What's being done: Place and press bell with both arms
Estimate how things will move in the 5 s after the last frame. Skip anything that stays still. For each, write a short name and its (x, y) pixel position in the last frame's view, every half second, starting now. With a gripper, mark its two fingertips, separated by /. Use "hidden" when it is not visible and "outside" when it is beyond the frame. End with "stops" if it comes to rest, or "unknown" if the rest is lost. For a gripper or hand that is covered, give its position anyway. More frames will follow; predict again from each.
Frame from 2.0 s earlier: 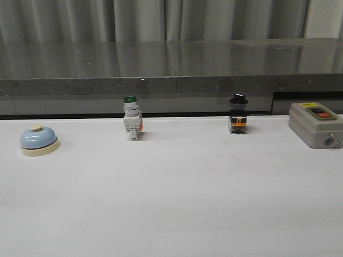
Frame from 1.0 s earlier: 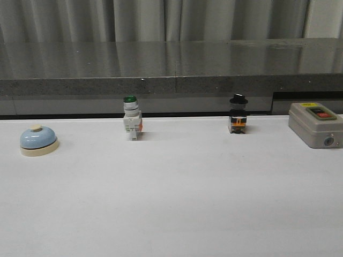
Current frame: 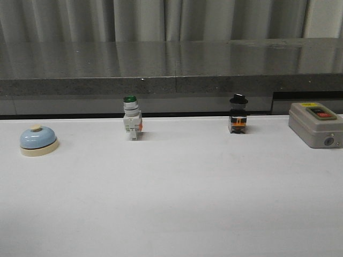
blue call bell with cream base: (39, 141) (39, 141) (39, 141) (39, 141) (38, 141) (41, 135) (68, 104) (126, 100) (169, 133) (177, 154) (178, 168)
robot's left gripper: outside outside outside/(30, 100) (13, 119)/(48, 121) (20, 143)/(52, 145) (24, 148)/(48, 150) (37, 92)/(61, 96) (120, 95)/(144, 102) (162, 137)/(185, 147) (168, 157)/(191, 169) (166, 168)/(189, 181)

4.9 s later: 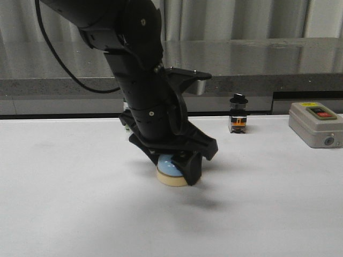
robot's left gripper: (166, 165)/(190, 178) (163, 167)/(196, 185) (162, 127)/(199, 141) (94, 70)/(132, 75) outside/(6, 37) outside outside outside outside outside outside

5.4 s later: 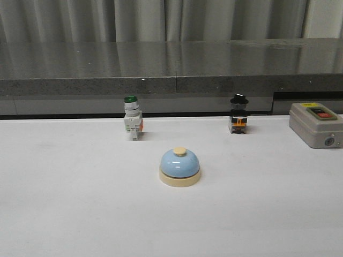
robot's right gripper: outside outside outside outside (294, 82)/(294, 82) (198, 118)/(198, 118) (184, 144)/(184, 144) (184, 142)/(184, 142) (246, 58)/(246, 58) outside outside

